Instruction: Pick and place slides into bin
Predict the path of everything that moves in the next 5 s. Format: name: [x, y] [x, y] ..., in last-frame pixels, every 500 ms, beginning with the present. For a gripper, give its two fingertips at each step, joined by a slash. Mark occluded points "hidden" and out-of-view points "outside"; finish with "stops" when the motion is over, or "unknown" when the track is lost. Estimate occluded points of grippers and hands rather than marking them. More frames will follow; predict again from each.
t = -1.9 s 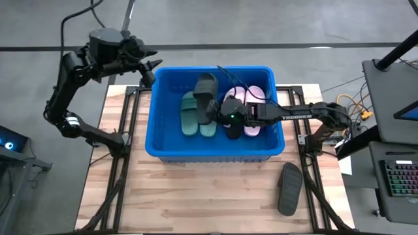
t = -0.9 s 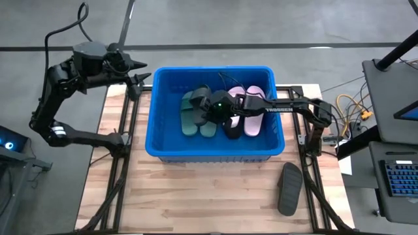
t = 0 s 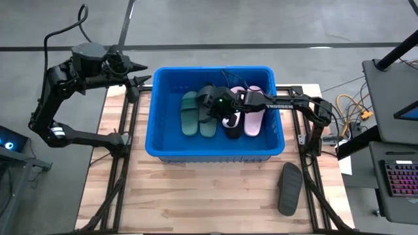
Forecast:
robot's left gripper: [148, 69]/[151, 76] [150, 70]/[153, 77] [150, 71]/[153, 78] [150, 71]/[153, 78] [152, 72]/[154, 80] [151, 72]/[154, 80] [151, 73]/[154, 80] [151, 73]/[154, 80] [152, 73]/[155, 81] [156, 76]/[157, 84] [158, 79]/[160, 86]
robot's right gripper: [208, 114]/[209, 114] [208, 112]/[211, 115] [209, 113]/[212, 115] [207, 112]/[210, 114] [207, 110]/[211, 113] [205, 110]/[212, 115] [204, 112]/[212, 118] [209, 115]/[218, 121] [209, 115]/[217, 120] [203, 110]/[210, 114] [219, 116]/[229, 116]

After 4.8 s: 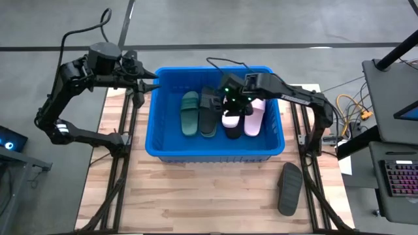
robot's left gripper: [159, 79]/[160, 86] [158, 80]/[159, 87] [165, 92]/[166, 98] [169, 100]/[169, 106] [179, 99]/[180, 104] [181, 103]/[182, 108] [183, 104]/[184, 108] [188, 106]/[189, 110] stops
robot's right gripper: [215, 115]/[224, 116] [231, 144]/[241, 143] [264, 207]/[275, 203] [274, 232]/[283, 223] [281, 232]/[287, 224] outside/[290, 232] [283, 234]/[288, 225] [293, 230]/[301, 214] [292, 228]/[299, 212] [289, 226]/[296, 210] [290, 212]/[295, 197]

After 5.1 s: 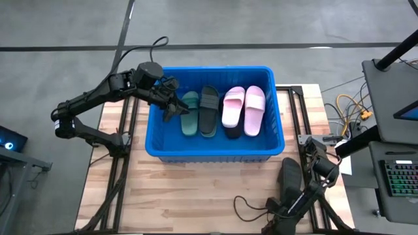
black slide sandal: [290, 184] [291, 185] [285, 203] [282, 230] [253, 217] [241, 172] [220, 135] [189, 112] [184, 106] stops
robot's left gripper: [188, 108]/[189, 112] [188, 110]/[189, 114] [188, 111]/[189, 115] [188, 111]/[189, 116] [188, 111]/[189, 116] [181, 107]/[182, 112] [179, 109]/[179, 115] [151, 102]/[150, 109] [124, 100]/[123, 108] [120, 104]/[119, 111] [122, 105]/[121, 112]
robot's right gripper: [290, 211]/[295, 195] [289, 212]/[290, 208] [283, 226]/[285, 223] outside outside [252, 198]/[252, 197] [221, 155]/[222, 155] [183, 114]/[183, 115] [176, 100]/[177, 101] stops

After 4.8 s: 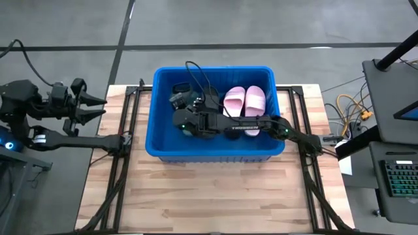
robot's left gripper: [121, 104]/[120, 112] [124, 107]/[124, 115] [124, 107]/[123, 115] [122, 109]/[121, 116] [122, 109]/[121, 116] [121, 109]/[120, 117] [121, 112]/[120, 119] stops
robot's right gripper: [176, 99]/[176, 100] [178, 100]/[179, 101] [178, 103]/[179, 105] [179, 101]/[180, 102] [181, 103]/[181, 104] [182, 103]/[182, 104] [183, 104]/[183, 105] [182, 105]/[183, 109] [179, 107]/[181, 114] [177, 104]/[179, 115] [179, 111]/[183, 122]

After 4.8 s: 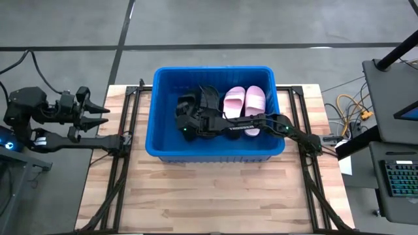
robot's left gripper: [121, 113]/[120, 121] [116, 113]/[115, 120] [116, 113]/[114, 120] [116, 113]/[114, 120] [116, 113]/[114, 120] [116, 113]/[115, 120] [126, 109]/[126, 117] [149, 101]/[151, 108] [154, 100]/[156, 107] [156, 104]/[158, 111] [165, 104]/[168, 111]
robot's right gripper: [177, 110]/[180, 121] [180, 113]/[184, 123] [181, 111]/[186, 121] [186, 117]/[192, 126] [185, 114]/[192, 122] [192, 124]/[198, 126] [216, 126]/[216, 126] [231, 128]/[231, 128] [250, 127]/[250, 127] [266, 133]/[266, 133] [262, 128]/[262, 128]

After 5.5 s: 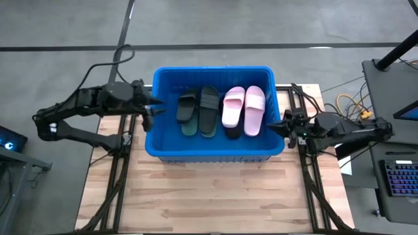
robot's left gripper: [164, 103]/[167, 109] [158, 99]/[161, 105] [160, 101]/[163, 107] [163, 101]/[165, 108] [164, 101]/[167, 107] [164, 101]/[166, 107] [164, 101]/[166, 107] [170, 96]/[172, 102] [165, 111]/[165, 112] [151, 114]/[151, 114] [149, 120]/[149, 120]
robot's right gripper: [266, 126]/[266, 126] [271, 122]/[271, 122] [275, 124]/[275, 124] [274, 129]/[274, 129] [273, 130]/[273, 130] stops

